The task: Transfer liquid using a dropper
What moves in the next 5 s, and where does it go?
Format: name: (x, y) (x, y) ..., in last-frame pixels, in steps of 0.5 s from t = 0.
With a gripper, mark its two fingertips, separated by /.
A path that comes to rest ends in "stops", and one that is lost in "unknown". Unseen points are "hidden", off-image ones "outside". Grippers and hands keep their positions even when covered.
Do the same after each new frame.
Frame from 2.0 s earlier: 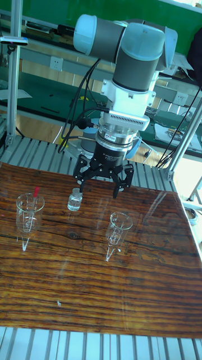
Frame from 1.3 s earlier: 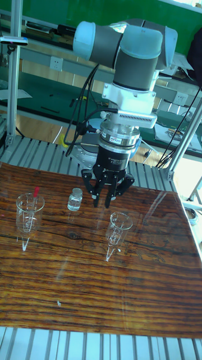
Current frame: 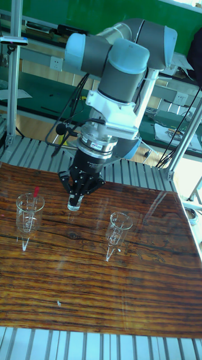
black two-finger gripper: (72, 205)/(74, 206) (61, 189)/(64, 189) (52, 184)/(56, 184) (43, 185)/(50, 185) (38, 187)/(46, 187) (34, 190)/(44, 190) (33, 190)/(44, 190) (34, 190)/(45, 189) (33, 189)/(43, 189) (33, 190)/(43, 190) (32, 191)/(42, 191)

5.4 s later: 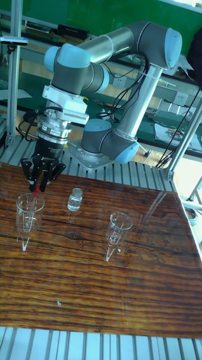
black two-finger gripper: (32, 192)/(42, 191) (33, 192)/(43, 191) (33, 192)/(45, 191) (33, 193)/(45, 192) (31, 194)/(43, 193) (29, 195)/(41, 194) (30, 195)/(41, 194) (31, 194)/(42, 194) (31, 194)/(42, 193) stops

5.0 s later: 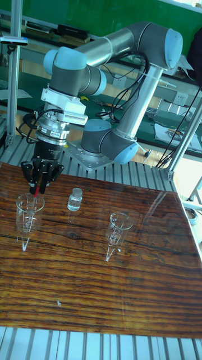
glass dropper with red bulb: (33, 207) (33, 207) (33, 207) (33, 207) (33, 207) (34, 206) (35, 204) (36, 201) (37, 193) (41, 184) (50, 174)
black two-finger gripper: (33, 194)/(42, 194) (33, 194)/(42, 193) (34, 194)/(42, 193) (34, 194)/(42, 193) (35, 193)/(41, 193) (37, 192)/(40, 192) (38, 189)/(41, 189) (38, 187)/(41, 186) (40, 179)/(43, 178) (43, 169)/(46, 169) (52, 160)/(55, 159)

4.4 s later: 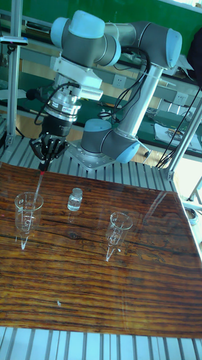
glass dropper with red bulb: (39, 186) (48, 176) (57, 167) (66, 157) (74, 159) (82, 162) (87, 164) (87, 167) (87, 169) (84, 171) (81, 173)
black two-finger gripper: (41, 171)/(45, 170) (50, 162)/(53, 161) (59, 153)/(62, 152) (68, 144)/(71, 143) (77, 146)/(80, 146) (86, 149)/(88, 148) (91, 152)/(94, 151) (90, 155)/(93, 154) (90, 158)/(92, 156) (87, 160)/(89, 159) (83, 162)/(85, 161)

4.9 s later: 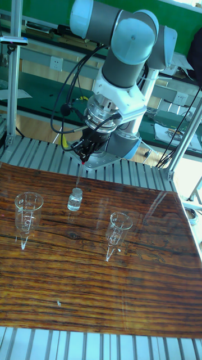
glass dropper with red bulb: (80, 173) (81, 173) (82, 173) (82, 174) (81, 176) (80, 178) (80, 180) (80, 183) (79, 185) (78, 187) (78, 189)
black two-finger gripper: (83, 162)/(85, 161) (83, 163)/(86, 161) (84, 163)/(87, 162) (84, 164)/(86, 163) (83, 165)/(86, 164) (82, 167)/(85, 166) (82, 170)/(85, 169) (82, 173)/(84, 172) (81, 175)/(84, 174) (80, 178)/(83, 176) (80, 180)/(82, 178)

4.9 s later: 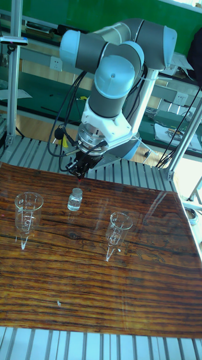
black two-finger gripper: (80, 179)/(82, 178) (80, 180)/(82, 179) (80, 181)/(82, 180) (79, 182)/(82, 181) (79, 182)/(82, 181) (77, 183)/(84, 180) (74, 186)/(89, 179) (73, 186)/(91, 177) (74, 185)/(92, 176) (73, 182)/(91, 174) (73, 179)/(89, 173)

